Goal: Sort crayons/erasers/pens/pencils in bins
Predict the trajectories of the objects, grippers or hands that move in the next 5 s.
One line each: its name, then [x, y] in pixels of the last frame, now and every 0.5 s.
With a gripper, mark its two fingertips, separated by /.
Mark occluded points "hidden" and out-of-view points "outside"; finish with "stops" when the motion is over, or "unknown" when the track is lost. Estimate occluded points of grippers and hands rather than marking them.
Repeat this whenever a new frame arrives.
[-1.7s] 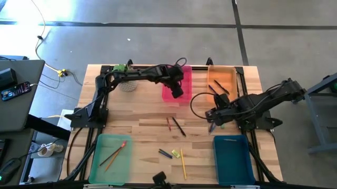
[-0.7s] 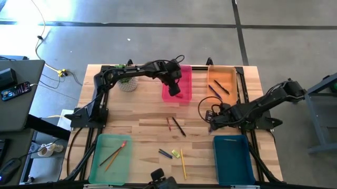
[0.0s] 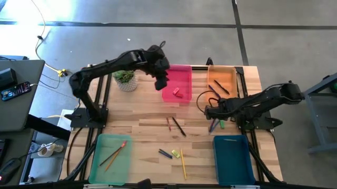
dark red pen: [212, 124] [212, 123] [213, 123] [212, 121] [206, 112] [211, 96] [217, 89] [219, 89] [219, 90] [221, 91] [222, 92]
robot's left gripper: [168, 76]/[169, 81] [163, 83]/[163, 88] [160, 82]/[160, 87] [154, 87]/[154, 91] [152, 93]/[153, 97] [153, 94]/[155, 98] [158, 99]/[161, 102] [163, 105]/[166, 107] [162, 109]/[168, 112] [162, 118]/[168, 120] [163, 120]/[169, 122]
robot's right gripper: [214, 115]/[218, 116] [213, 115]/[217, 116] [212, 117]/[215, 117] [211, 116]/[212, 116] [204, 106]/[205, 107] [209, 88]/[210, 88] [217, 77]/[217, 77] [215, 82]/[215, 82] [215, 84]/[216, 83] [214, 85]/[217, 82] [216, 88]/[219, 86]

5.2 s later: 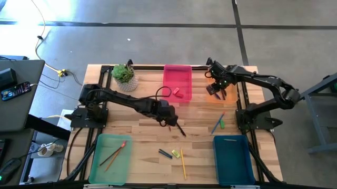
red crayon: [168, 124] [168, 124] [168, 124] [168, 124] [168, 124] hidden hidden hidden hidden [186, 122] [197, 118]
robot's left gripper: [163, 118]/[169, 120] [164, 115]/[170, 118] [164, 115]/[170, 117] [165, 121]/[171, 122] [164, 123]/[170, 125] [164, 123]/[167, 124] [164, 124]/[164, 124] [165, 125]/[165, 126] [168, 127]/[168, 127] [184, 125]/[184, 125] [197, 119]/[197, 119]
robot's right gripper: [214, 89]/[218, 87] [212, 92]/[215, 90] [211, 93]/[215, 91] [211, 93]/[214, 90] [211, 93]/[214, 90] [211, 93]/[213, 90] [211, 92]/[214, 89] [213, 95]/[215, 92] [215, 103]/[216, 100] [213, 111]/[212, 107] [208, 113]/[207, 108]

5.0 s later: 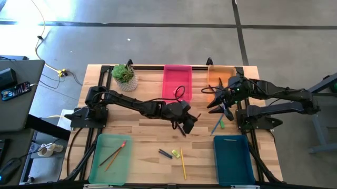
red crayon: [197, 118] [201, 116] [202, 115] [204, 114] [212, 117] hidden hidden hidden hidden hidden [225, 141]
robot's left gripper: [197, 119]/[197, 119] [202, 116]/[203, 116] [203, 114]/[203, 114] [203, 113]/[203, 114] [195, 114]/[196, 118] [188, 117]/[189, 119] [184, 120]/[185, 122] [181, 123]/[181, 124] [172, 129]/[173, 130] [168, 131]/[169, 132] [164, 129]/[164, 130]
robot's right gripper: [208, 113]/[207, 108] [205, 113]/[204, 108] [203, 112]/[203, 110] [203, 112]/[203, 112] [215, 121]/[215, 121] [224, 129]/[224, 129] [228, 137]/[229, 137] [228, 147]/[228, 146] [225, 149]/[226, 145] [221, 132]/[222, 127] [222, 125]/[221, 120]

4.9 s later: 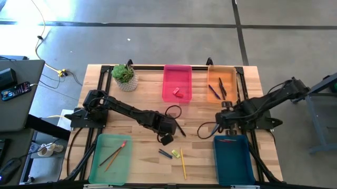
blue pencil with pink eraser cap: [217, 123] [217, 123] [217, 123] [217, 123] hidden hidden hidden hidden hidden hidden [196, 110]
robot's left gripper: [165, 129]/[165, 131] [163, 128]/[164, 130] [164, 127]/[164, 128] [164, 127]/[164, 128] [164, 127]/[164, 128] [163, 126]/[164, 128] [156, 125]/[157, 126] [158, 118]/[158, 119] [165, 116]/[165, 118] [173, 121]/[174, 123] [184, 119]/[184, 121]
robot's right gripper: [221, 124]/[221, 119] [222, 127]/[221, 122] [217, 126]/[215, 121] [216, 128]/[213, 125] [219, 128]/[216, 125] [216, 126]/[215, 125] [215, 125]/[215, 125] [210, 121]/[210, 121] [198, 118]/[198, 118] [193, 115]/[193, 115] [192, 112]/[192, 112]

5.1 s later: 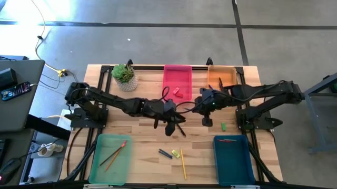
blue pencil with pink eraser cap: [196, 110] [199, 107] [197, 108] [196, 108] [195, 109] [187, 112] [164, 117] [141, 134] [121, 146] [110, 153] [109, 157]
robot's left gripper: [185, 119]/[185, 121] [189, 113]/[189, 116] [192, 101]/[192, 108] [192, 99]/[193, 104] [192, 102]/[192, 102] [189, 105]/[189, 106] [167, 109]/[167, 109] [144, 123]/[145, 123] [129, 135]/[129, 135] [114, 140]/[114, 140] [111, 143]/[112, 144]
robot's right gripper: [193, 111]/[193, 111] [198, 106]/[198, 106] [196, 107]/[196, 107] [194, 107]/[194, 107] [193, 107]/[193, 107] [194, 110]/[193, 104] [193, 109]/[193, 103] [185, 114]/[185, 109] [180, 120]/[181, 115] [178, 123]/[181, 119] [178, 124]/[181, 121]

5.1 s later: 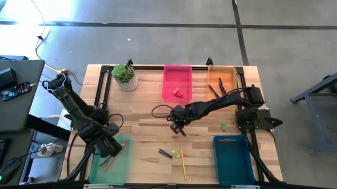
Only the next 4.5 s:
blue pencil with pink eraser cap: [110, 157] [118, 158] stops
black pen: [179, 127] [179, 127] [179, 127] [182, 126] [186, 125] hidden hidden [214, 87] [221, 88] [223, 88]
robot's left gripper: [111, 143]/[112, 145] [111, 144]/[113, 146] [120, 134]/[121, 136] [125, 126]/[126, 128] [128, 120]/[129, 122] [132, 116]/[134, 120] [144, 113]/[146, 118] [150, 114]/[152, 119] [159, 116]/[161, 122] [159, 135]/[160, 141]
robot's right gripper: [177, 124]/[180, 122] [177, 125]/[180, 123] [177, 125]/[180, 122] [182, 124]/[184, 123] [185, 123]/[185, 123] [191, 109]/[191, 109] [202, 84]/[202, 84] [215, 78]/[215, 78] [217, 83]/[217, 83] [218, 86]/[220, 85]

